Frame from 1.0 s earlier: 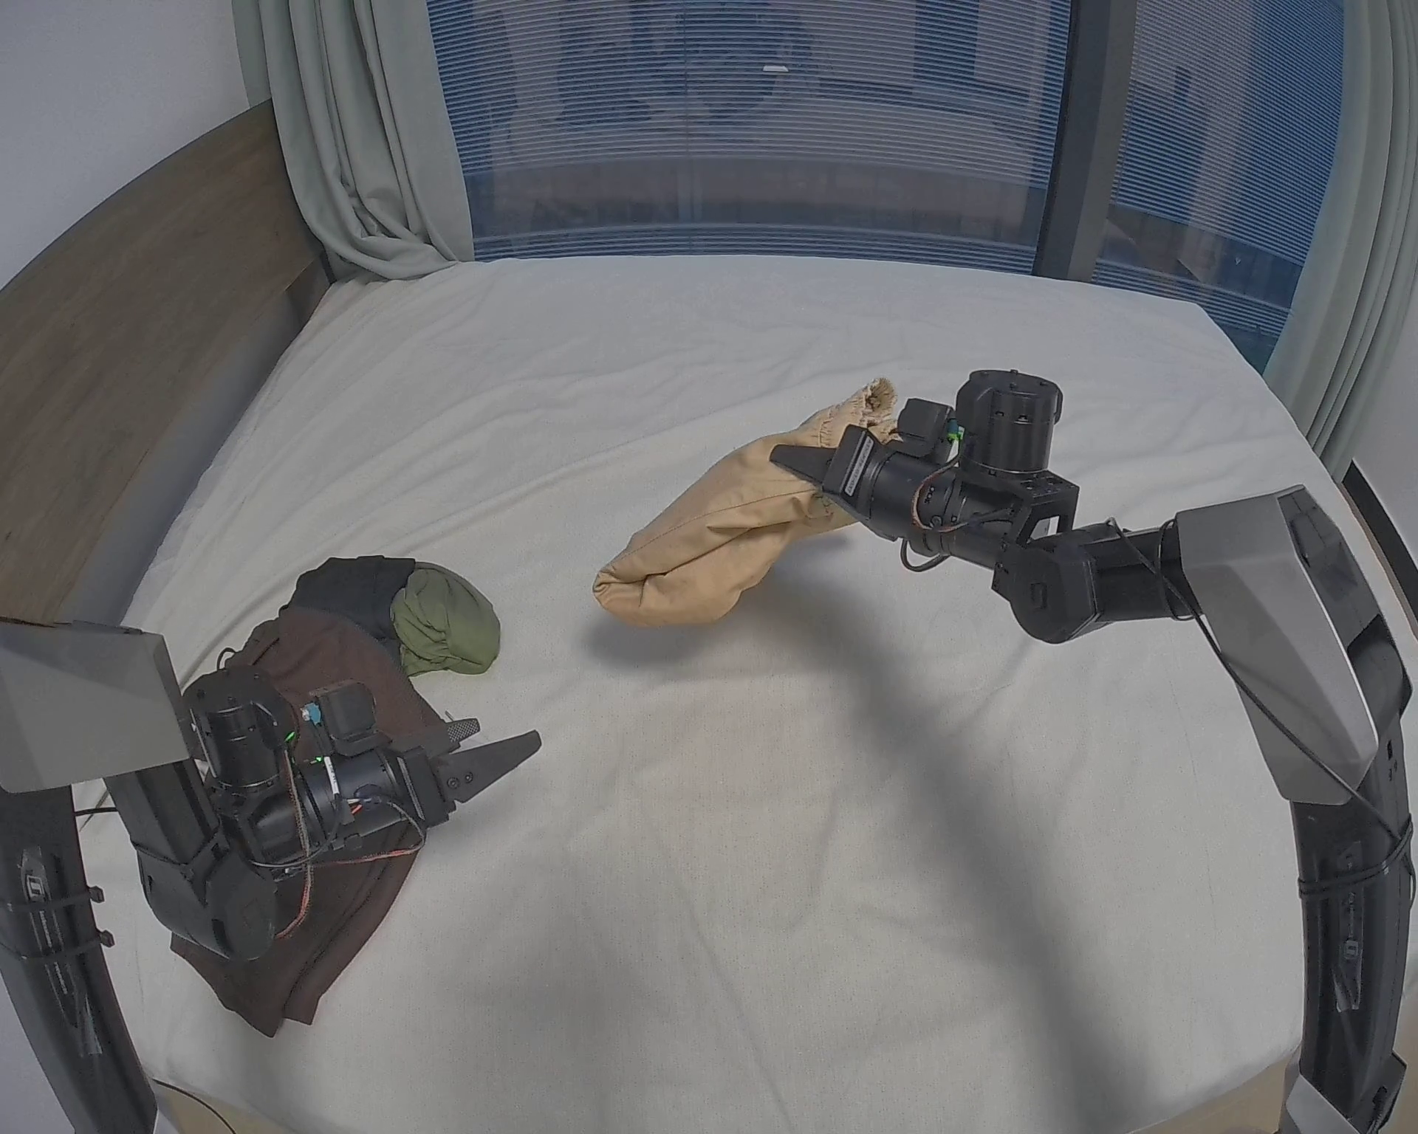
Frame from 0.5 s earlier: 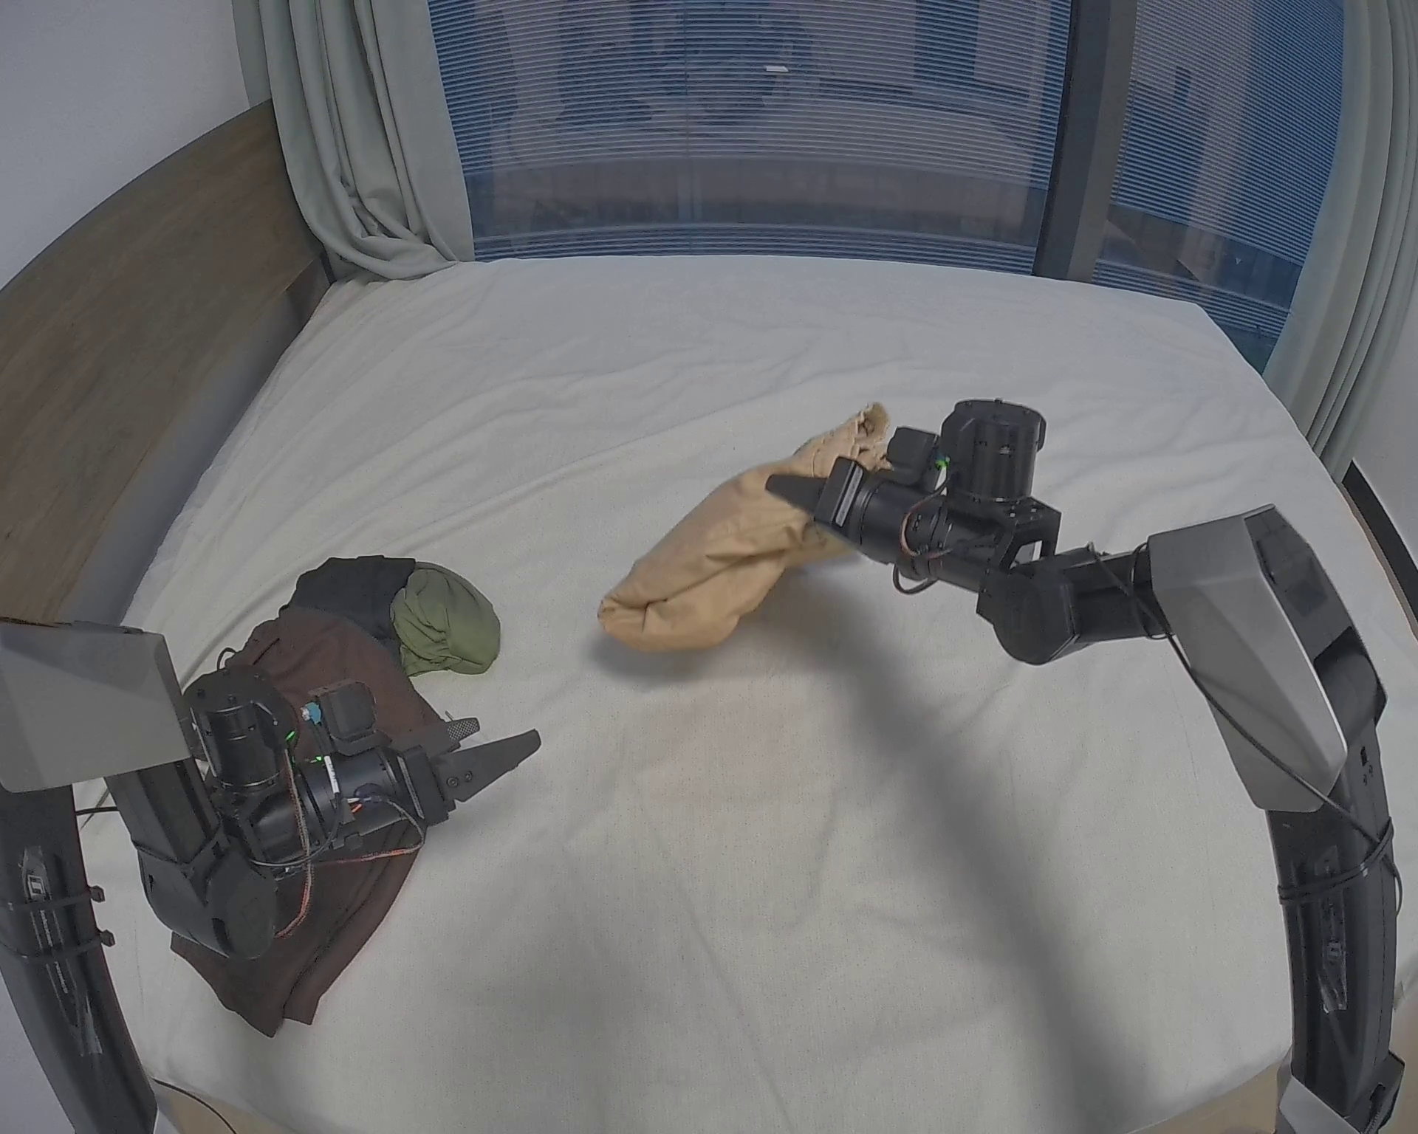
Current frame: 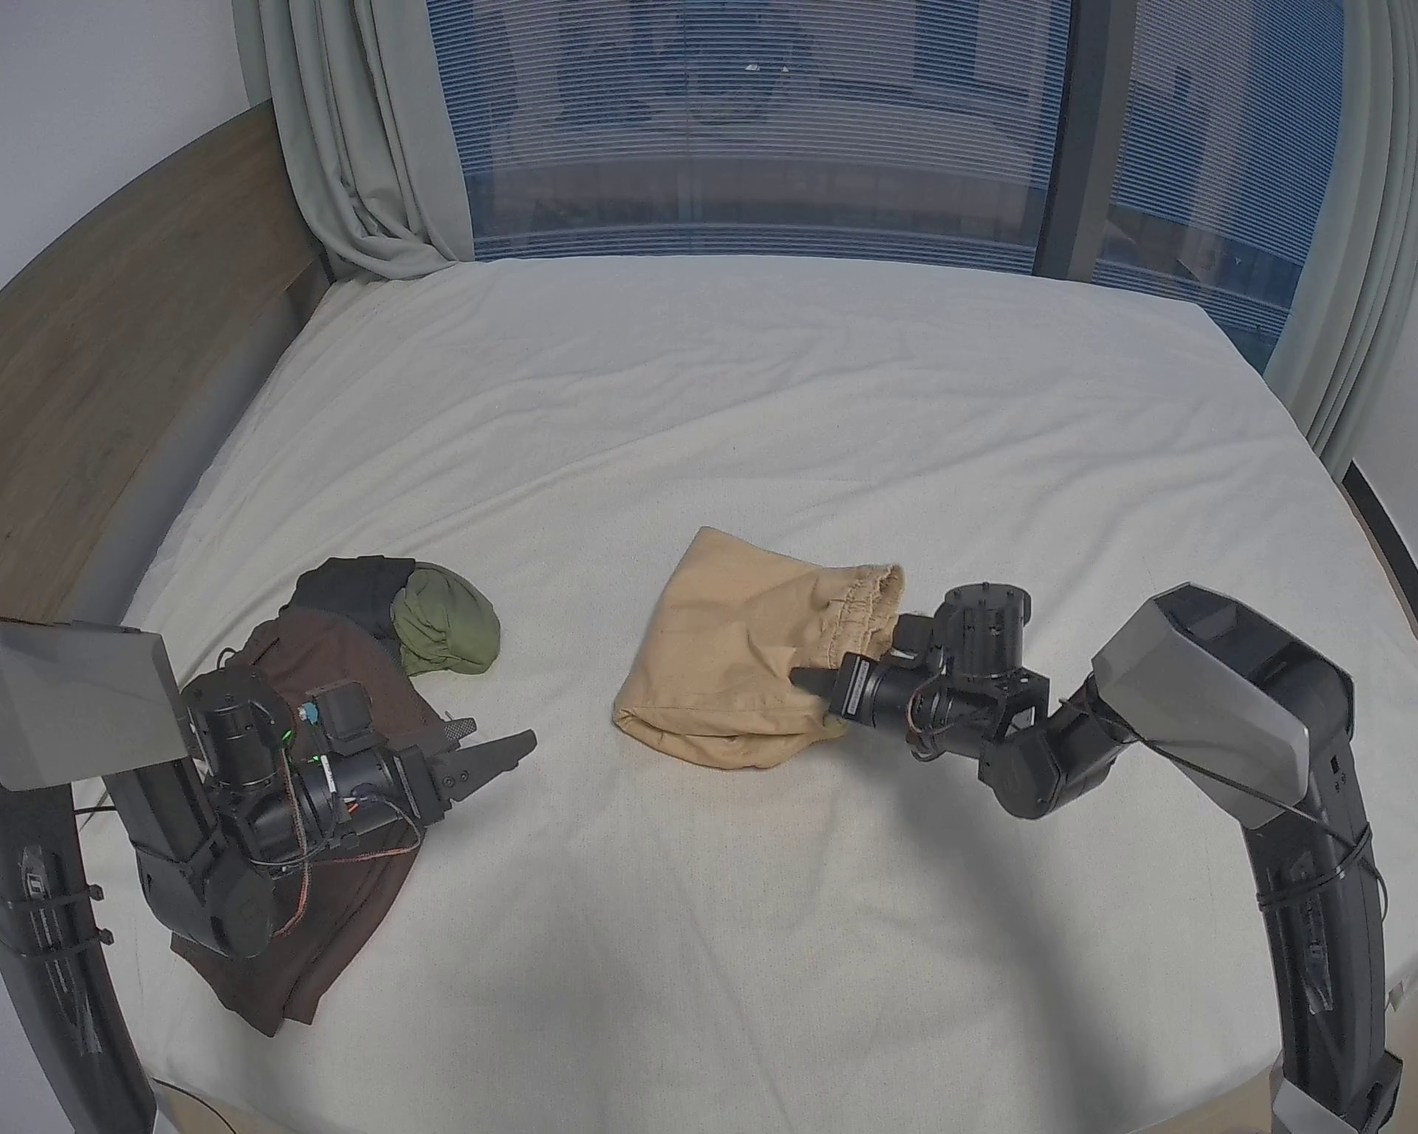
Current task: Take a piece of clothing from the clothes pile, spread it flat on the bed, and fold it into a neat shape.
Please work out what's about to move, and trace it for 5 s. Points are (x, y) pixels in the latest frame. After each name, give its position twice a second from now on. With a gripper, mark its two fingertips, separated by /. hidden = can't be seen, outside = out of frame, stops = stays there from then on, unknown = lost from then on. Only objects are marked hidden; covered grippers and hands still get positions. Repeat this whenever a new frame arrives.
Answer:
robot's left gripper: (473, 721)/(530, 738) (472, 720)/(529, 737) (467, 715)/(524, 731) (462, 708)/(518, 723) (460, 705)/(516, 720) (465, 708)/(517, 724) (466, 670)/(500, 673) (474, 672)/(466, 720) (353, 777)/(273, 954) (230, 993)/outside outside
robot's right gripper: (798, 676)/(812, 680) (789, 719)/(852, 738) (796, 832)/(870, 834) (710, 784)/(793, 780) (771, 622)/(841, 644) (781, 706)/(849, 722) (803, 617)/(876, 638) (1008, 505)/(1084, 524) (1334, 600)/(1365, 592) outside (1377, 937)/outside

